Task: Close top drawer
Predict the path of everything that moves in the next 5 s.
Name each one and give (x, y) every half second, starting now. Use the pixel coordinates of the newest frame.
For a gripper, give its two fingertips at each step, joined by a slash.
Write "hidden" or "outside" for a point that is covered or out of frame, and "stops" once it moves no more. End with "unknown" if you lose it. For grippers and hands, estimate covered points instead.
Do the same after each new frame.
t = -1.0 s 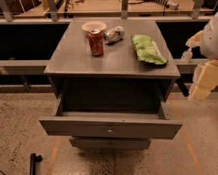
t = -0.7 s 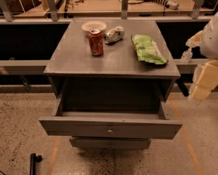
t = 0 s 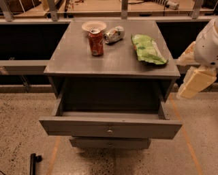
gray top drawer: (110, 109) (110, 109) (110, 109) (110, 109) (110, 109) (110, 109) (110, 109) (110, 109) (110, 109) (110, 107) (111, 104)
robot gripper with yellow fingers: (177, 63)/(180, 97) (172, 89)/(173, 103) (167, 103)/(167, 110) (161, 112)/(161, 118) (156, 121)/(155, 126) (154, 123)/(153, 128) (151, 126)/(151, 130) (149, 127)/(149, 132) (149, 127)/(149, 131) (149, 124)/(149, 128) (150, 120)/(149, 124)

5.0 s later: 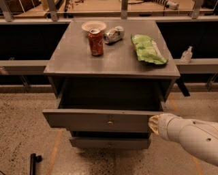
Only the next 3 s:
gray top drawer: (111, 104) (111, 101) (111, 98) (111, 95) (111, 93) stops
robot gripper with yellow fingers: (150, 120)/(149, 124) (150, 116)/(149, 120) (149, 113)/(148, 117) (149, 109)/(148, 113) (148, 106)/(147, 110) (147, 105)/(146, 109) (146, 108)/(145, 111)

